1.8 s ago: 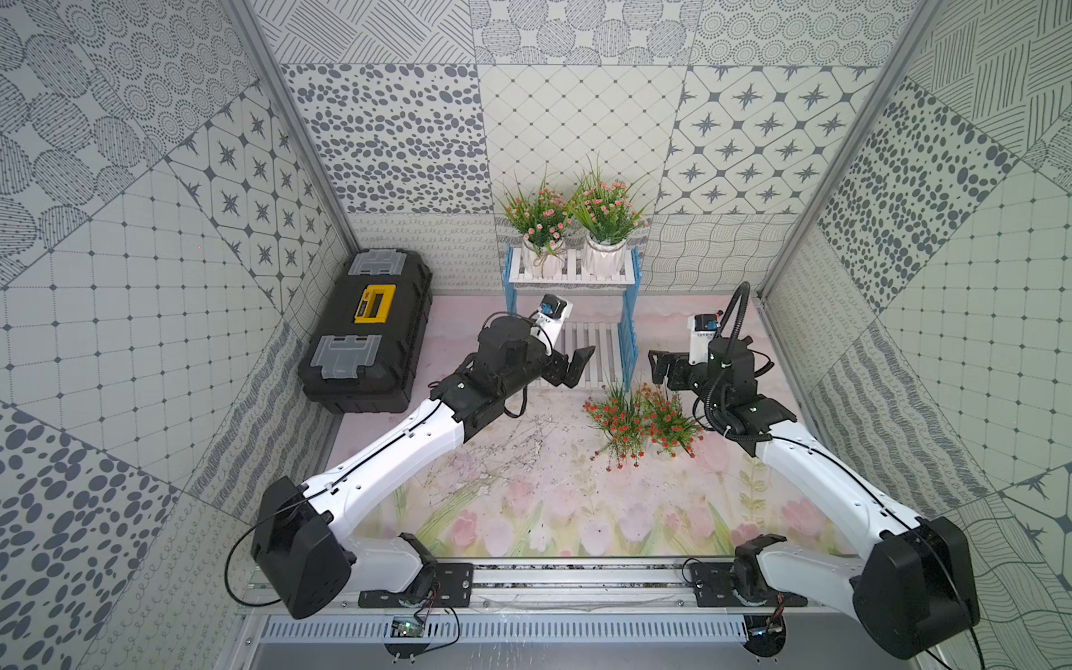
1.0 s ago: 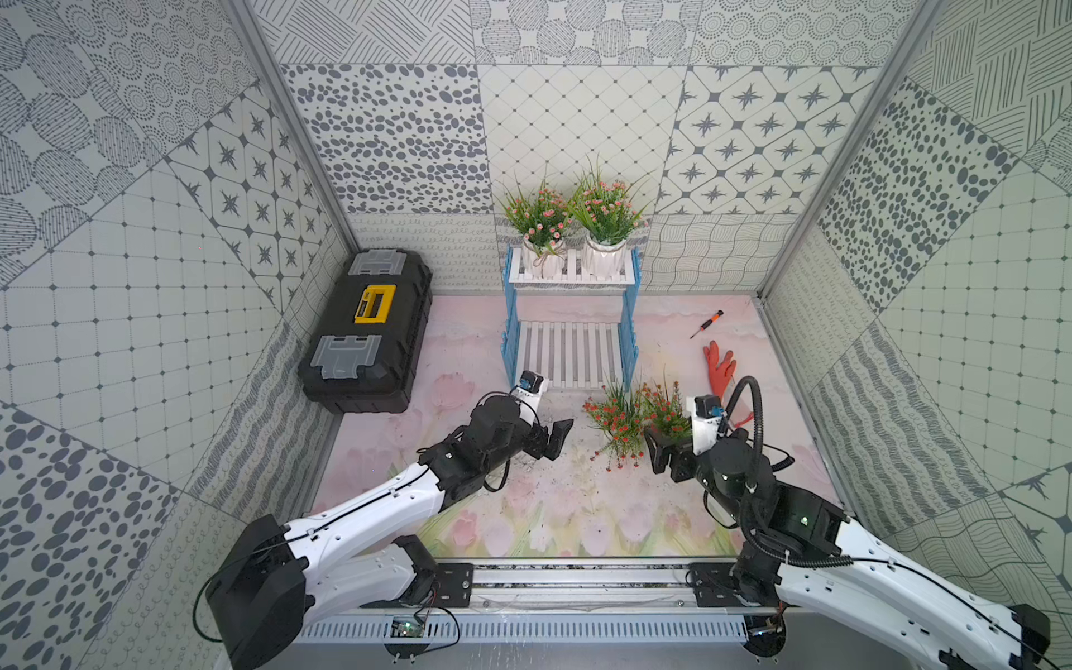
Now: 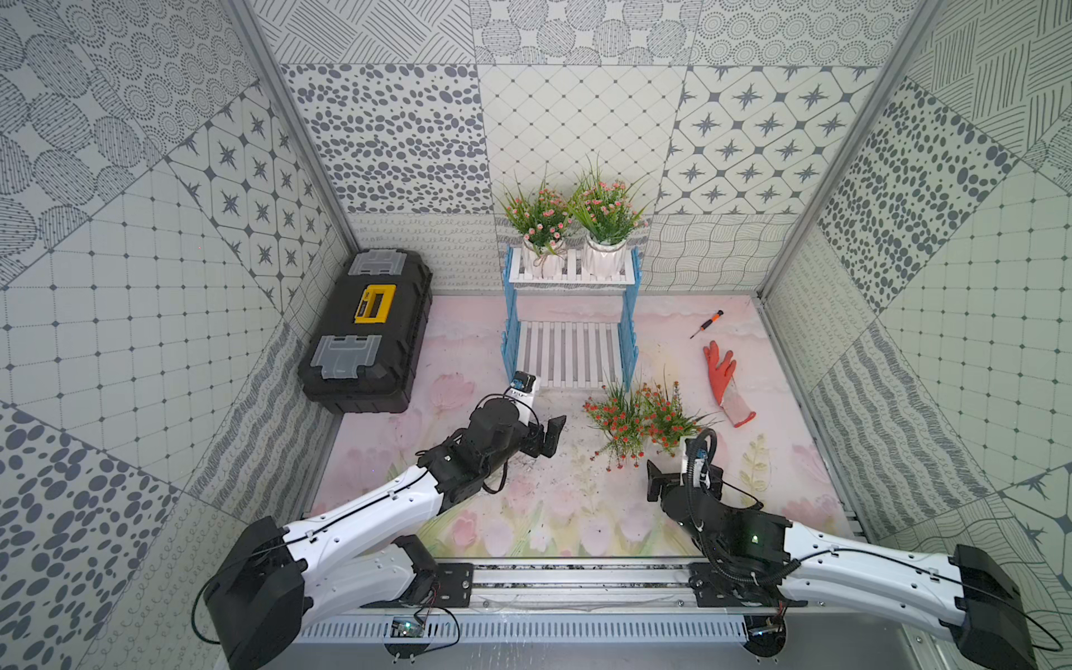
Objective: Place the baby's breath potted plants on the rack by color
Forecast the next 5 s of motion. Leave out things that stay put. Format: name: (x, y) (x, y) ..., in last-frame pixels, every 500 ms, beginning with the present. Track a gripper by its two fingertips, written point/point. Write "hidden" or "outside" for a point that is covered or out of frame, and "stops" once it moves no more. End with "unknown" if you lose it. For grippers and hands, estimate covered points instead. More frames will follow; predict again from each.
red-flowered potted plant: (665, 419) (665, 419) (665, 419) (663, 416) (660, 413) (658, 412) (659, 410) (658, 403) (642, 374) (610, 349) (568, 342)
robot's left gripper: (525, 402)/(564, 419) (521, 401)/(560, 415) (518, 400)/(558, 414) (516, 400)/(557, 414) (515, 400)/(556, 414) (512, 398)/(553, 411) (510, 399)/(551, 412) (509, 398)/(550, 411) (507, 398)/(548, 410) (487, 399)/(531, 406) (471, 399)/(517, 404)
robot's right gripper: (649, 462)/(693, 459) (643, 453)/(688, 450) (652, 443)/(695, 446) (647, 433)/(689, 436) (643, 422)/(685, 427) (641, 420)/(682, 426) (642, 417)/(681, 425) (643, 415)/(683, 419) (633, 388)/(676, 384) (589, 353)/(629, 345) (548, 357)/(584, 347)

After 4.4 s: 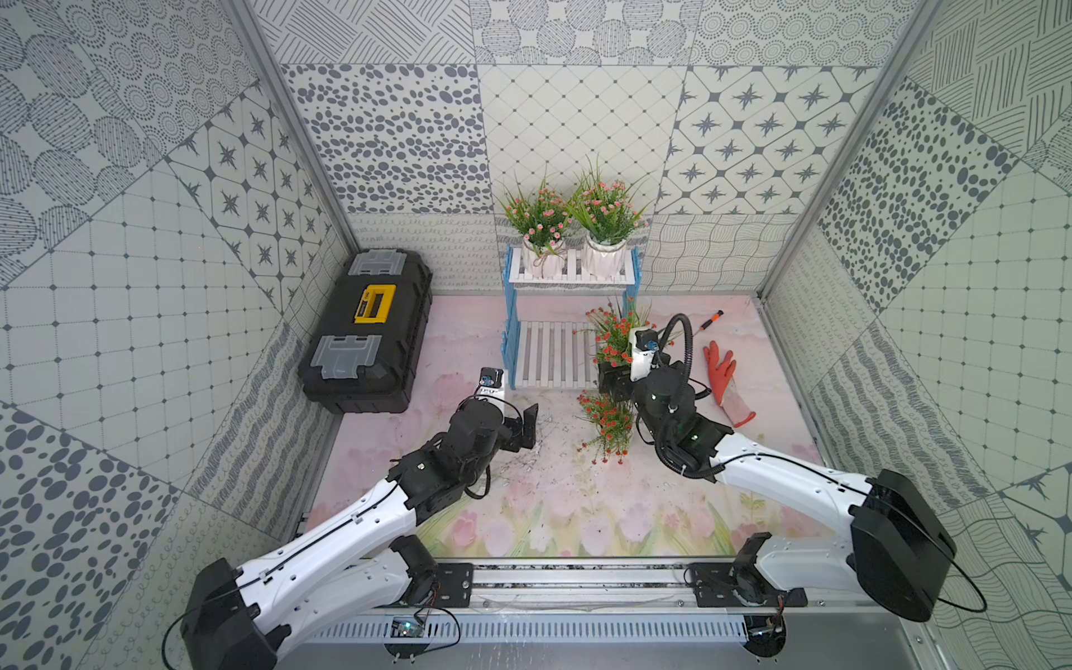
red-flowered potted plant: (618, 350) (577, 344) (546, 339) (539, 337) stops
robot's left gripper: (492, 399)/(536, 407) (473, 399)/(519, 404) (465, 400)/(511, 404) (460, 402)/(507, 405) (456, 405)/(504, 408) (456, 405)/(503, 408) (454, 405)/(501, 407) (451, 404)/(499, 405) stops
robot's right gripper: (598, 355)/(639, 347) (553, 357)/(589, 348) (532, 349)/(566, 341) (523, 349)/(557, 339) (522, 337)/(555, 329) (525, 332)/(558, 326) (525, 336)/(557, 329) (523, 335)/(555, 329) (520, 337)/(553, 331) (520, 341)/(553, 335) (529, 329)/(564, 320)

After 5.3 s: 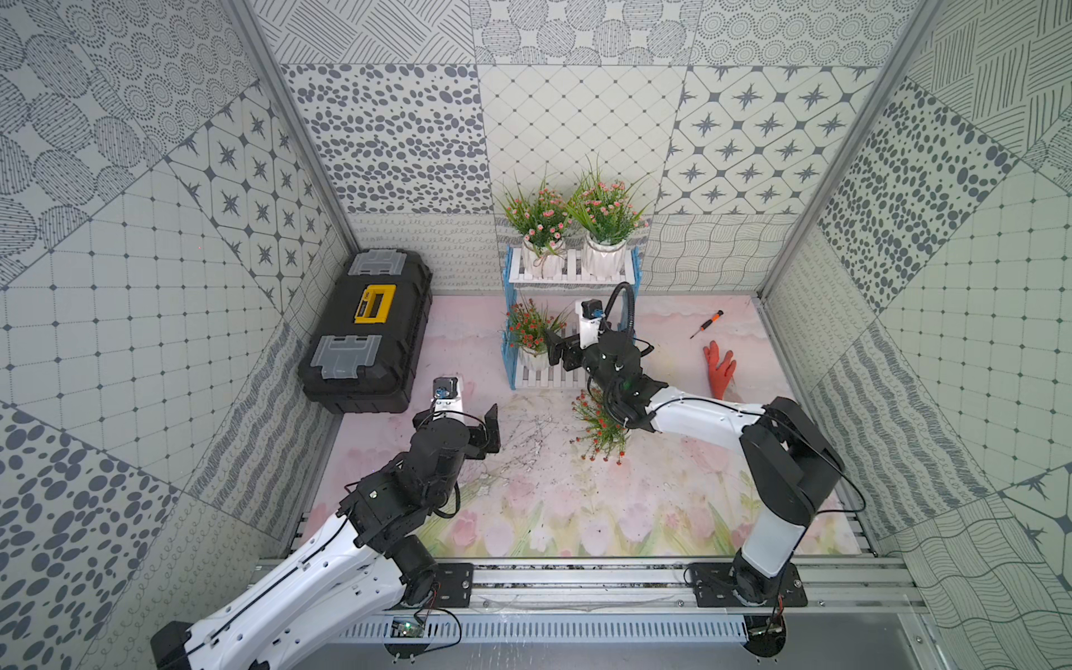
red-flowered potted plant: (610, 417) (610, 417) (610, 417) (610, 417) (610, 417) (607, 417) (603, 417) (601, 416) (600, 410) (594, 391) (586, 362)
robot's left gripper: (446, 405)/(495, 407) (453, 397)/(501, 402) (461, 385)/(510, 394) (465, 383)/(513, 393) (465, 382)/(513, 392) (464, 382)/(512, 391) (462, 382)/(511, 392) (461, 384)/(509, 393) (457, 385)/(506, 394) stops
robot's right gripper: (543, 331)/(580, 320) (605, 379)/(645, 363) (615, 450)/(651, 431) (610, 471)/(646, 453) (598, 458)/(634, 439) (590, 439)/(625, 422) (584, 429)/(617, 412) (582, 425)/(614, 409) (585, 424)/(617, 407) (578, 400)/(611, 382) (566, 367)/(598, 354)

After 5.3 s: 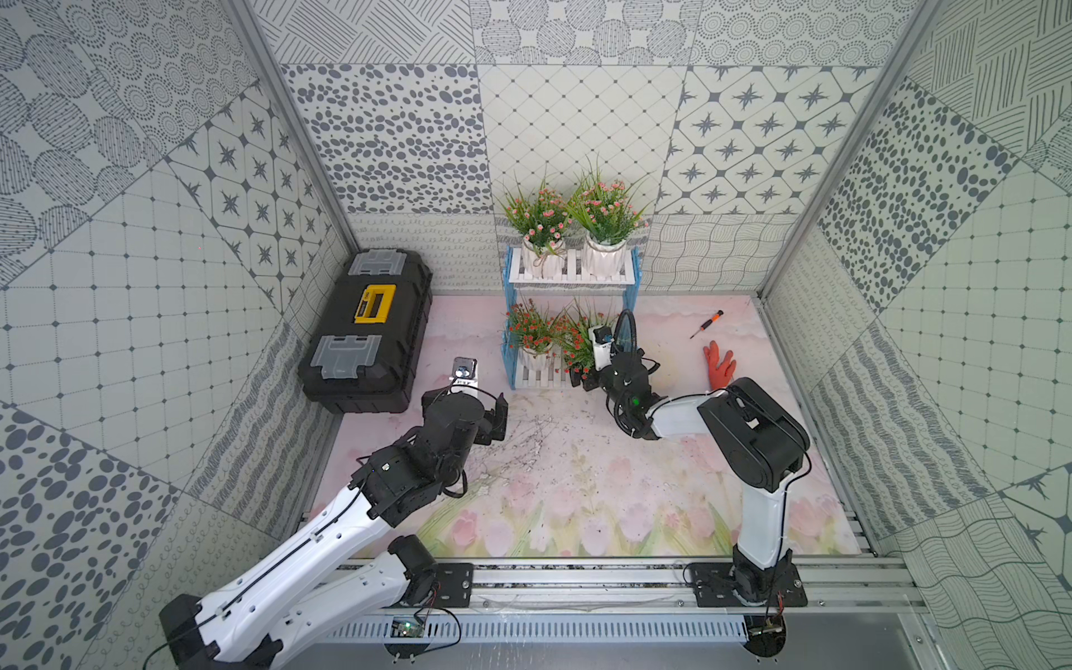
robot's left gripper: (451, 389)/(500, 396) (450, 392)/(499, 399) (445, 392)/(495, 398) (444, 392)/(494, 398) (441, 392)/(491, 397) (438, 394)/(489, 399) (439, 394)/(489, 399) (449, 386)/(497, 392) (438, 373)/(483, 375) (417, 405)/(457, 405) (423, 401)/(462, 400)
robot's right gripper: (566, 355)/(598, 343) (566, 348)/(597, 337) (567, 346)/(597, 336) (566, 344)/(598, 334) (565, 338)/(598, 329) (569, 345)/(602, 336) (571, 358)/(603, 348) (595, 352)/(632, 343) (633, 341)/(676, 330) (694, 374)/(736, 376) (683, 385)/(721, 386)

